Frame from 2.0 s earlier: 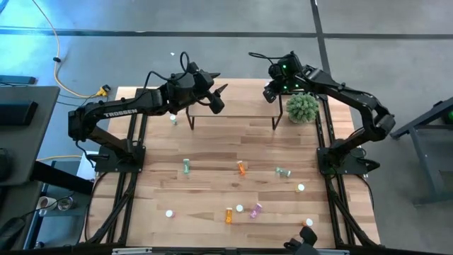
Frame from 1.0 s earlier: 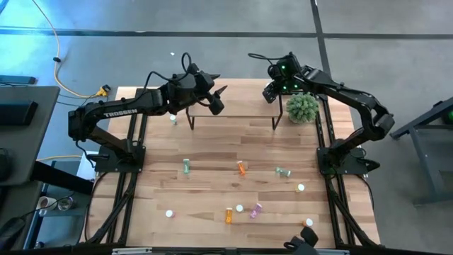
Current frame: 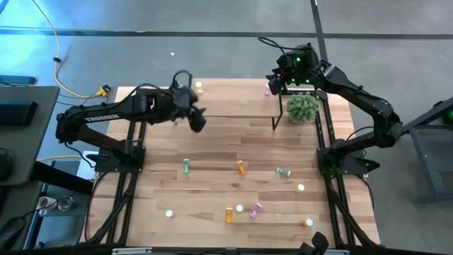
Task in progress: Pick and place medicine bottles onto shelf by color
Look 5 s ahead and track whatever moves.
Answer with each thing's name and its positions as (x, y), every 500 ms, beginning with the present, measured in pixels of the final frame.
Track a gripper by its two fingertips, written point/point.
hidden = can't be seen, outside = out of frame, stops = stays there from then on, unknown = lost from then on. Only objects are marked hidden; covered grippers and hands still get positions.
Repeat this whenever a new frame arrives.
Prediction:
green medicine bottle: (186, 166) (186, 166) hidden hidden hidden hidden hidden (207, 169) (228, 160) (239, 143) (240, 122)
robot's left gripper: (198, 101)/(205, 110) (181, 131)/(189, 137) (174, 151)/(183, 155) (179, 162)/(188, 164) (181, 166)/(190, 167) (182, 168)/(192, 170) (186, 170)/(190, 171) (196, 174)/(199, 176) (226, 163)/(228, 167) (237, 144)/(239, 149) (240, 122)/(242, 126)
robot's right gripper: (265, 77)/(271, 72) (260, 84)/(265, 79) (253, 98)/(257, 92) (250, 106)/(254, 99) (251, 106)/(254, 99) (251, 106)/(254, 99) (251, 106)/(254, 99) (250, 111)/(253, 104) (247, 124)/(248, 117) (241, 123)/(239, 115) (242, 114)/(240, 105)

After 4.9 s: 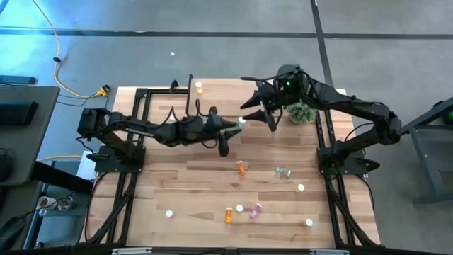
green medicine bottle: (240, 123) (239, 117) (240, 116) (241, 112) (243, 103) (249, 87) (250, 83) (247, 87) stops
robot's left gripper: (240, 125)/(242, 129) (241, 117)/(242, 121) (241, 116)/(242, 121) (241, 116)/(242, 121) (238, 113)/(242, 120) (229, 98)/(234, 106) (211, 79)/(217, 87) stops
robot's right gripper: (242, 117)/(240, 109) (241, 113)/(239, 105) (237, 118)/(236, 111) (237, 117)/(237, 113) (237, 110)/(238, 105) (246, 85)/(248, 80) (245, 83)/(248, 79) (242, 87)/(245, 84) (244, 89)/(246, 86) stops

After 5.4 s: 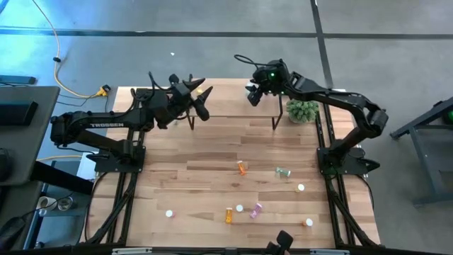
orange medicine bottle: (241, 168) (241, 168) (241, 168) (241, 168) (241, 168) hidden hidden hidden (213, 170) (208, 165) (203, 161)
robot's left gripper: (206, 80)/(213, 87) (206, 90)/(212, 97) (199, 99)/(204, 107) (194, 111)/(198, 119) (188, 120)/(192, 127) (186, 121)/(190, 128) (186, 121)/(190, 128) (185, 132)/(187, 140) (184, 148)/(184, 155) (186, 151)/(184, 158) (194, 152)/(192, 159)
robot's right gripper: (245, 87)/(249, 81) (246, 89)/(250, 83) (245, 123)/(248, 118) (241, 151)/(248, 146) (239, 170)/(247, 166) (239, 172)/(247, 168) (240, 174)/(246, 171) (235, 175)/(237, 173) (214, 177)/(216, 174) (204, 170)/(205, 167) (202, 165)/(203, 162)

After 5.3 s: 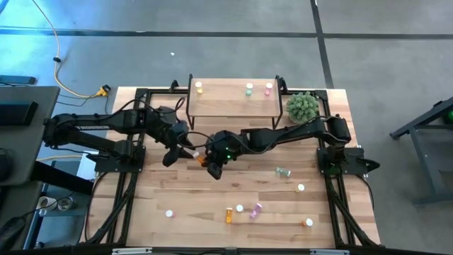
orange medicine bottle: (200, 158) (200, 158) (200, 159) (200, 159) (200, 155) (201, 139) (202, 108) (206, 87) (213, 82) hidden hidden
robot's left gripper: (194, 151)/(193, 158) (197, 152)/(195, 160) (196, 155)/(195, 160) (197, 155)/(195, 160) (196, 152)/(196, 157) (197, 137)/(198, 142) (192, 102)/(194, 107) (201, 82)/(203, 87) (212, 82)/(214, 86) (217, 87)/(219, 91) (219, 85)/(221, 89)
robot's right gripper: (202, 165)/(203, 162) (201, 165)/(202, 162) (201, 165)/(202, 162) (201, 166)/(203, 160) (203, 159)/(206, 152) (211, 131)/(215, 124) (227, 96)/(232, 89) (238, 90)/(244, 84) (242, 89)/(247, 82) stops

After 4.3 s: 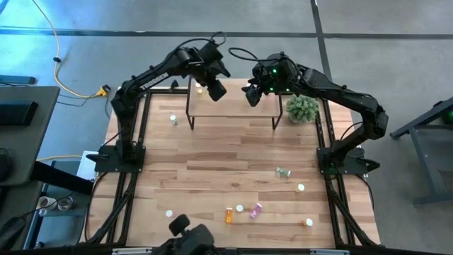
robot's left gripper: (216, 86)/(218, 89) (219, 84)/(221, 88) (220, 86)/(222, 91) (220, 87)/(222, 92) (220, 87)/(222, 92) (219, 86)/(222, 92) (219, 85)/(221, 91) (221, 87)/(223, 93) (219, 84)/(222, 90) (215, 89)/(218, 95) (221, 101)/(223, 106)

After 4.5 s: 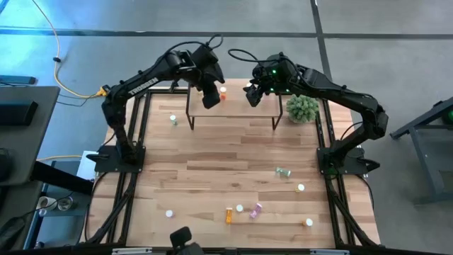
robot's left gripper: (215, 89)/(218, 95) (221, 101)/(223, 106) (222, 101)/(225, 106) (223, 99)/(225, 105) (224, 100)/(227, 105) (223, 96)/(226, 101) (224, 96)/(227, 102) (219, 92)/(222, 97) (191, 67)/(196, 72) (182, 72)/(187, 77) (177, 69)/(182, 74)
robot's right gripper: (243, 89)/(249, 82) (243, 89)/(249, 82) (243, 89)/(249, 82) (243, 89)/(249, 82) (243, 88)/(249, 81) (243, 87)/(249, 81) (243, 87)/(249, 81) (243, 87)/(249, 80) (232, 83)/(237, 75) (221, 95)/(225, 87) (216, 105)/(220, 98)

